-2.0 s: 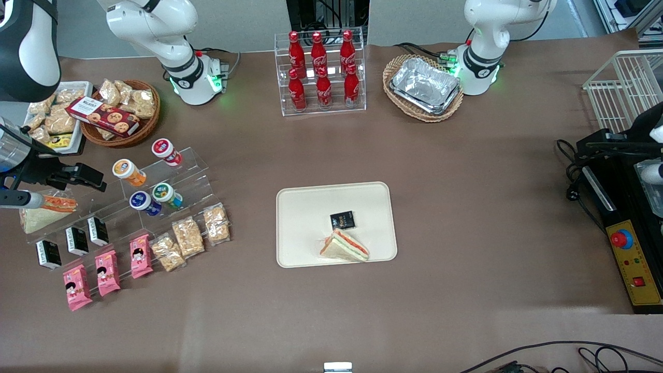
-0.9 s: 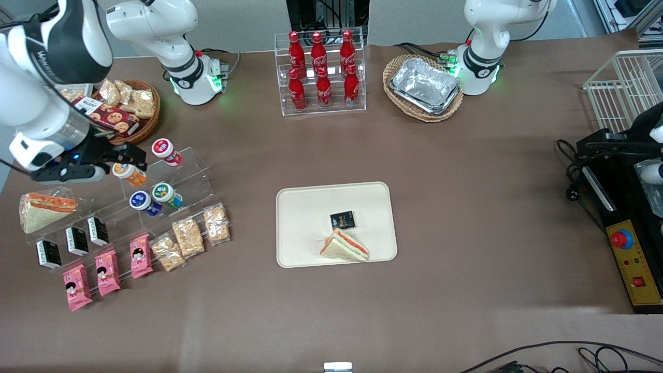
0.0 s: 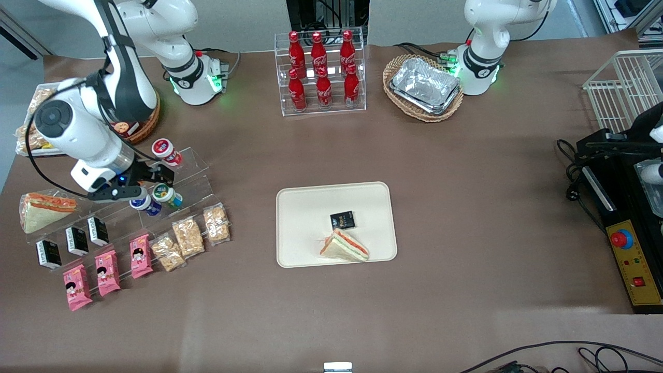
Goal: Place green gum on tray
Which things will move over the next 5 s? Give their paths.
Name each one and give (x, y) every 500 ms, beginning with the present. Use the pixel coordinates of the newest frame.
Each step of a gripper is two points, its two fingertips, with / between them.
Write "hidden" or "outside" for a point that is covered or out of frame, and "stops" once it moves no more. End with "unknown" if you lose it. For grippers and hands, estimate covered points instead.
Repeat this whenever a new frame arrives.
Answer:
gripper: (141, 189)/(171, 186) (147, 199)/(177, 195) (148, 199)/(177, 195) (149, 198)/(178, 194) (150, 198)/(179, 194) (150, 198)/(179, 194) (152, 198)/(181, 194) (151, 198)/(179, 194) (112, 185)/(145, 180) (82, 170)/(118, 172) (97, 161)/(120, 180)

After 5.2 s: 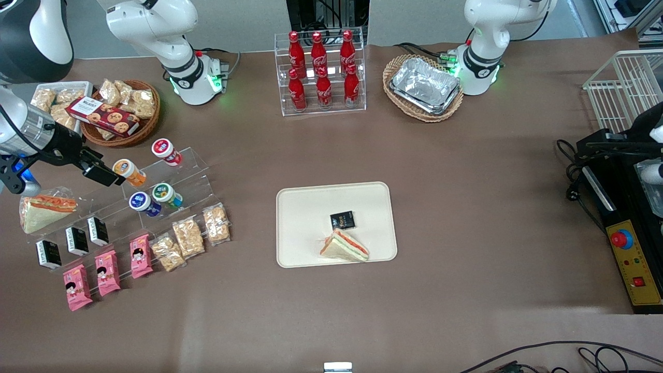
green gum bottle: (167, 195) (167, 195) (167, 195) (167, 195) (167, 195) (167, 195) (166, 195) (166, 195) (163, 196) (146, 184) (188, 167)
gripper: (102, 160)/(122, 182) (124, 182)/(143, 204) (149, 191)/(166, 211) (158, 180)/(176, 199) (162, 181)/(180, 199) (160, 184)/(178, 201) (160, 187)/(177, 201) (164, 190)/(175, 200) (158, 191)/(170, 201) (123, 176)/(139, 187) (175, 153)/(196, 160)

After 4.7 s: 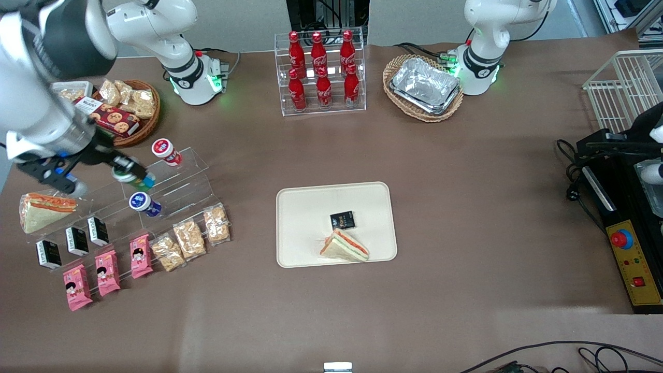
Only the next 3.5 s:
green gum bottle: (139, 176) (229, 159) hidden hidden hidden (304, 203) stops
gripper: (129, 166)/(148, 174) (221, 148)/(242, 154) (289, 174)/(307, 178) (299, 198)/(316, 201) (296, 198)/(317, 202) (276, 203)/(305, 208) (172, 224)/(206, 224) (66, 211)/(103, 212)

